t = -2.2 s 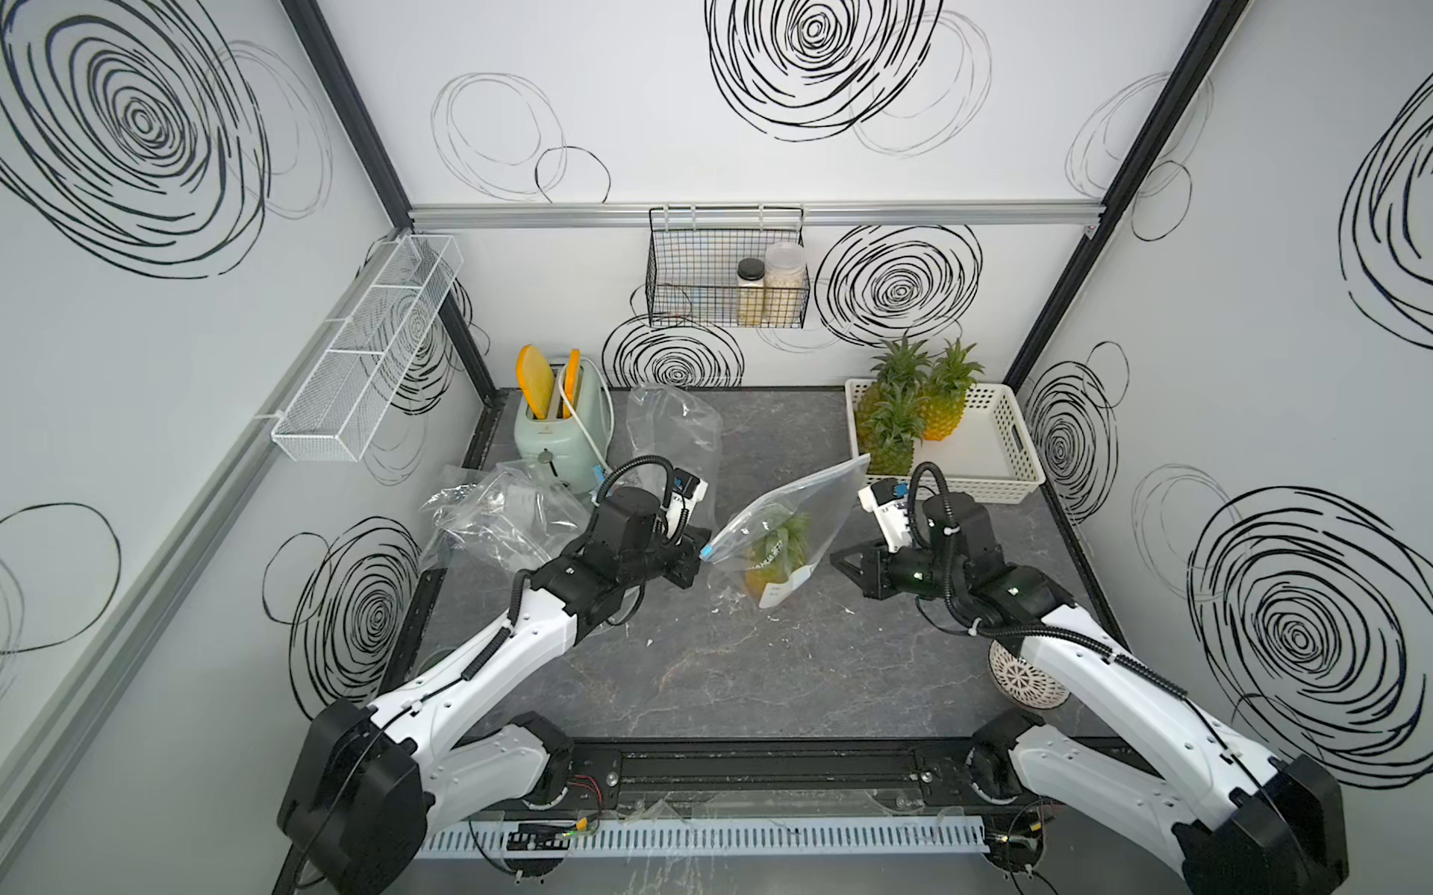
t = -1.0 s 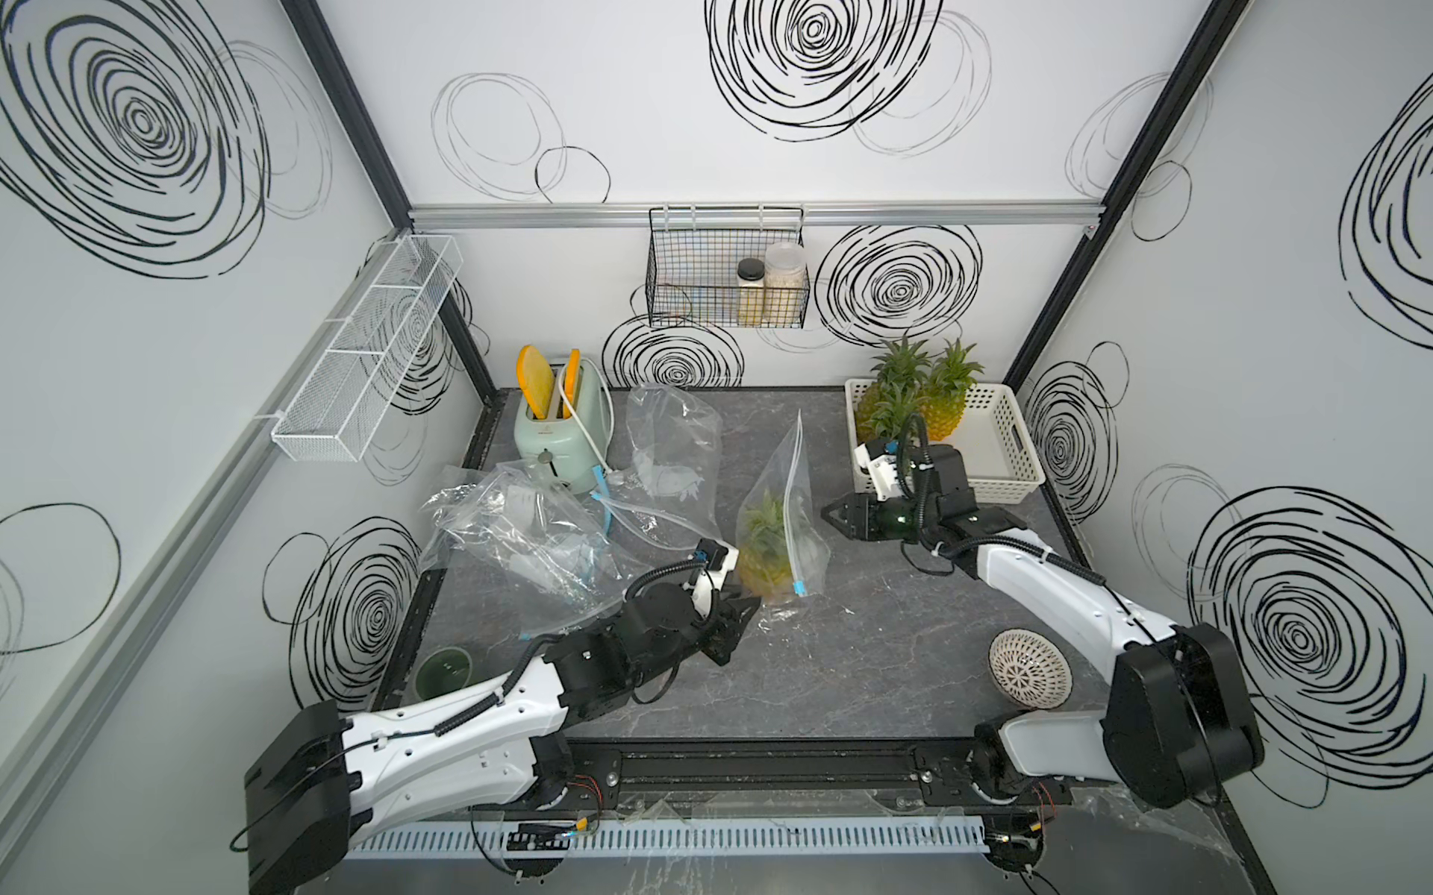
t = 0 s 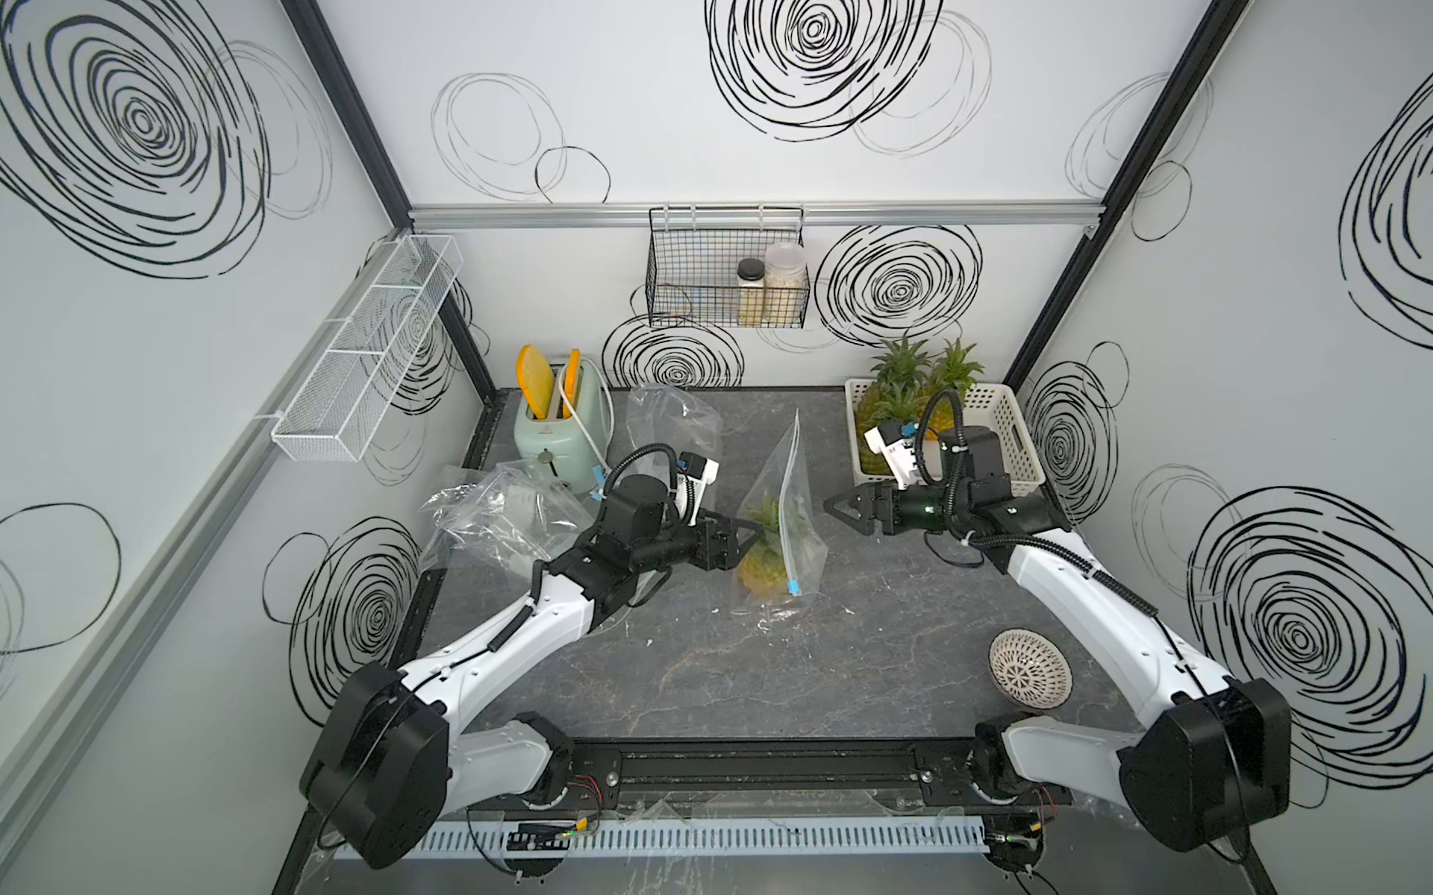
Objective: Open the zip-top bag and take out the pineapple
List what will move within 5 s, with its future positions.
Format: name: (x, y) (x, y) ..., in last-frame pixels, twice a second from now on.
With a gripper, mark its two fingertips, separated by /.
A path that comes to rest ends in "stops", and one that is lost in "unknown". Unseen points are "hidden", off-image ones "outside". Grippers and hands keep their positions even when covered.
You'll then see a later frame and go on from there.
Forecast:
small yellow pineapple: (766, 550) (769, 553) (772, 553) (775, 553) (794, 556) stops
robot's left gripper: (729, 522)/(763, 532) (756, 525)/(773, 530) (763, 529)/(766, 530) (755, 533)/(756, 533) (726, 535)/(726, 535) (732, 543)/(733, 543) (750, 538)/(750, 538) stops
robot's right gripper: (825, 506)/(847, 502) (814, 509)/(834, 504) (782, 528)/(798, 522) (788, 525)/(788, 524) (833, 517)/(833, 517) (832, 520)/(838, 521) (826, 508)/(840, 501) (782, 534)/(795, 526) (793, 539)/(811, 532) stops

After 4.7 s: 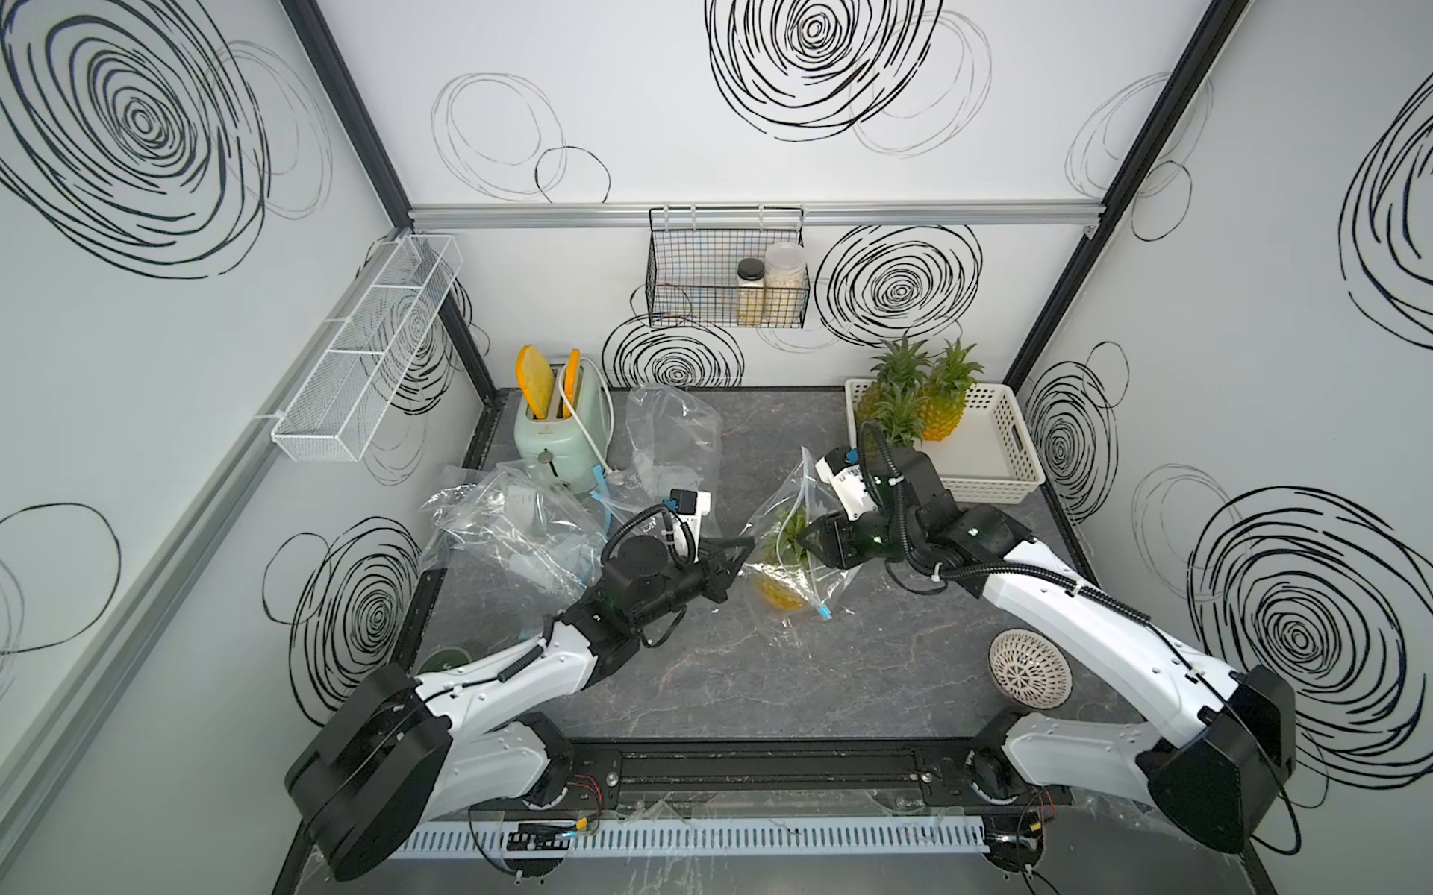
robot's right gripper: (799, 539)/(820, 532) (800, 541)/(809, 538) (815, 534)/(816, 534) (844, 529)/(845, 528) (866, 522)/(867, 522) (844, 508)/(852, 504) (804, 538)/(814, 533) (799, 539)/(825, 529) (785, 550)/(818, 536) (771, 549)/(806, 535) (793, 532)/(798, 530)

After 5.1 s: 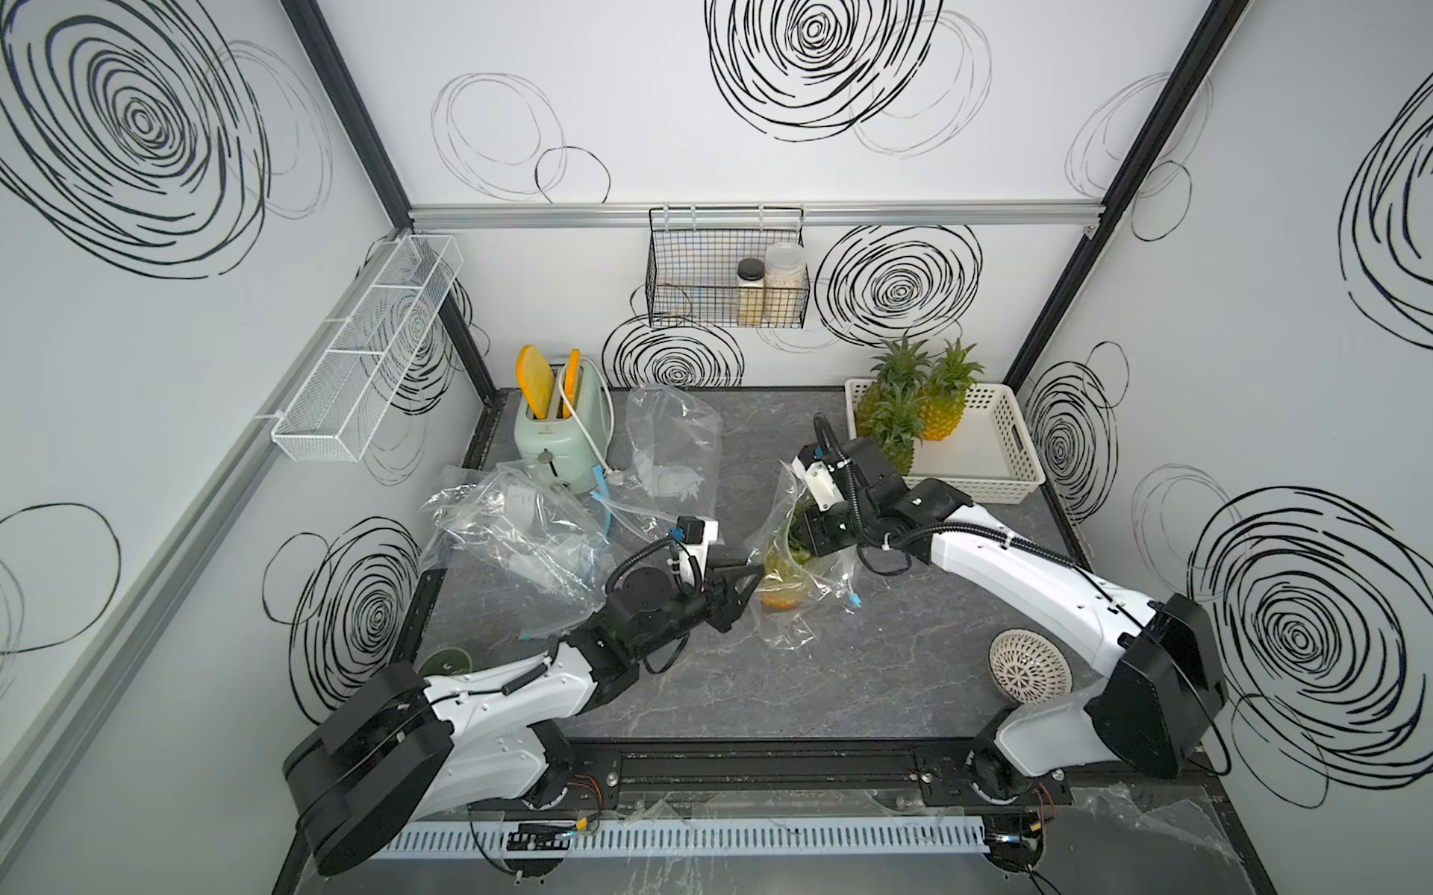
clear zip-top bag: (799, 559) (831, 515) (827, 490) (817, 474) (814, 472) (812, 471) (803, 467) (783, 460) (762, 447) (757, 431) (766, 432)
small yellow pineapple: (788, 562) (824, 521) (820, 496) (807, 479) (803, 478) (799, 477) (797, 478) (803, 484) (809, 490) (803, 493) (799, 500)
robot's left gripper: (749, 563)/(763, 570) (738, 559)/(765, 578) (753, 588)/(774, 600) (785, 554)/(804, 565) (793, 558)/(803, 561) (784, 546)/(800, 554) (773, 533)/(773, 533) (721, 490)/(722, 490) (670, 445)/(671, 445) (669, 416)/(670, 416) (689, 414)/(690, 415)
robot's right gripper: (796, 532)/(803, 530) (843, 498)/(851, 496) (839, 450)/(847, 448) (833, 451)/(840, 448) (827, 447)/(834, 444) (827, 449)/(834, 445) (830, 450)/(836, 447) (837, 456)/(844, 452) (849, 465)/(855, 461) (852, 470)/(858, 466) (846, 481)/(851, 476)

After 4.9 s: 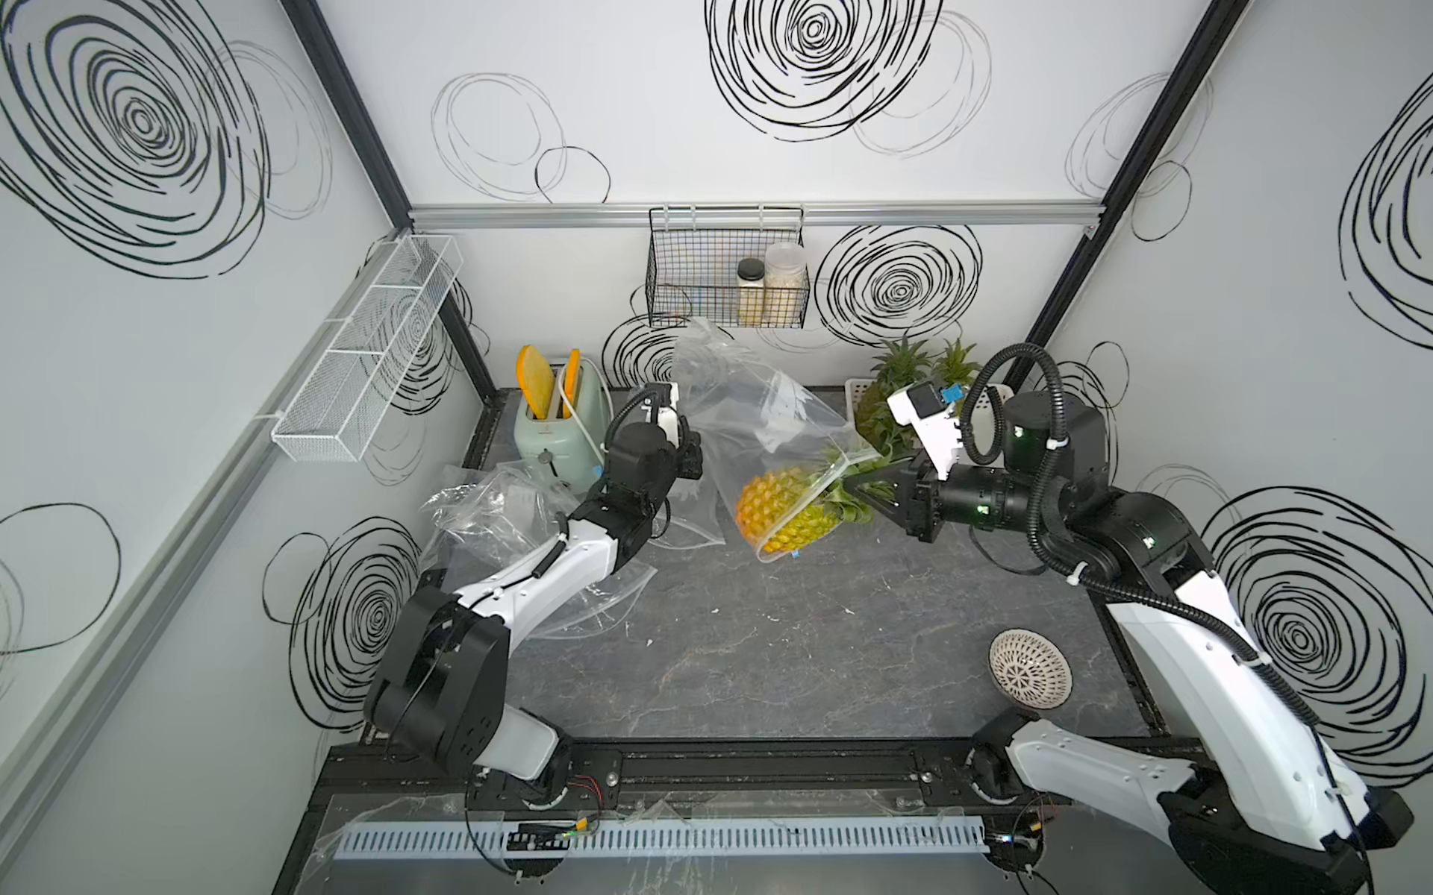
clear zip-top bag: (766, 436) (766, 420) (732, 452) (726, 467) (740, 486) (754, 490) (770, 495) (791, 505) stops
small yellow pineapple: (799, 503) (797, 491) (801, 505) (810, 501) (820, 501) (835, 501) (853, 497) (880, 486) (922, 481) (964, 477) (982, 463)
robot's left gripper: (685, 421)/(686, 421) (690, 402)/(691, 402) (665, 421)/(666, 421) (662, 420)/(662, 420) (663, 417)/(673, 418) (668, 411)/(700, 415) (668, 379)/(713, 387) (666, 419)/(722, 439) (669, 435)/(726, 460) (676, 442)/(732, 469) (679, 443)/(734, 472)
robot's right gripper: (846, 483)/(851, 477) (849, 475)/(854, 469) (857, 482)/(859, 474) (861, 479)/(864, 472) (862, 481)/(868, 474) (876, 483)/(883, 477) (886, 479)/(894, 475) (904, 467)/(913, 464) (943, 459)/(953, 457) (983, 451)/(994, 451) (1013, 428)/(1024, 429)

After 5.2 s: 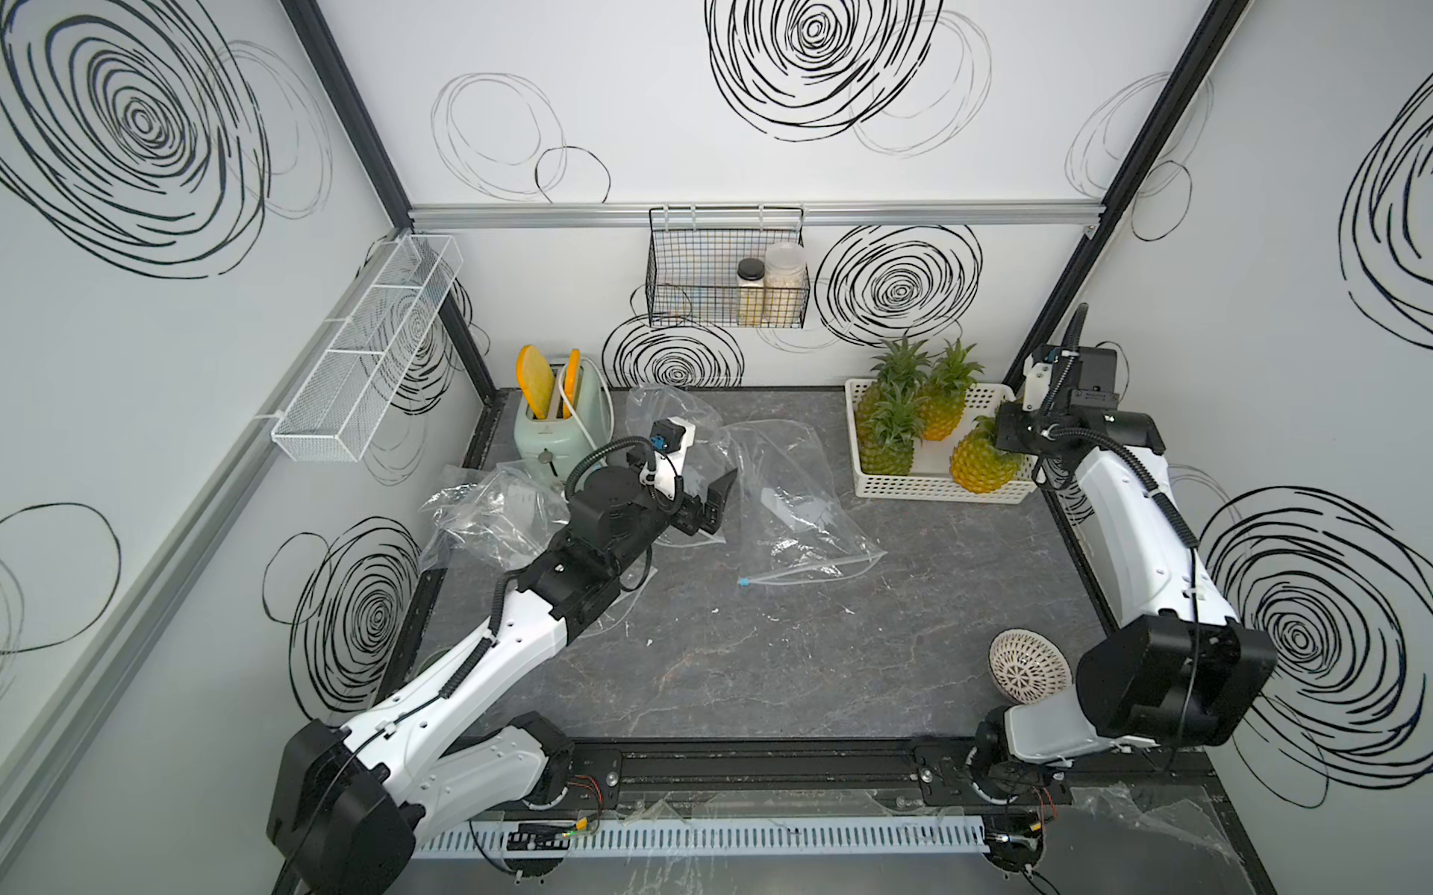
small yellow pineapple: (990, 456) (974, 432) (956, 439) (940, 441) stops
robot's left gripper: (681, 445)/(735, 473) (681, 445)/(735, 473) (682, 446)/(736, 474) (686, 448)/(739, 476) (686, 450)/(740, 478) (644, 448)/(704, 471) (537, 493)/(599, 495) (543, 515)/(598, 510) stops
robot's right gripper: (1005, 426)/(1016, 428) (995, 405)/(1004, 406) (974, 413)/(983, 415) (950, 416)/(961, 418) (924, 404)/(972, 414) (910, 390)/(967, 391) (910, 465)/(969, 459) (901, 504)/(956, 496) (914, 518)/(973, 516) (946, 509)/(1005, 520) (944, 506)/(1001, 516)

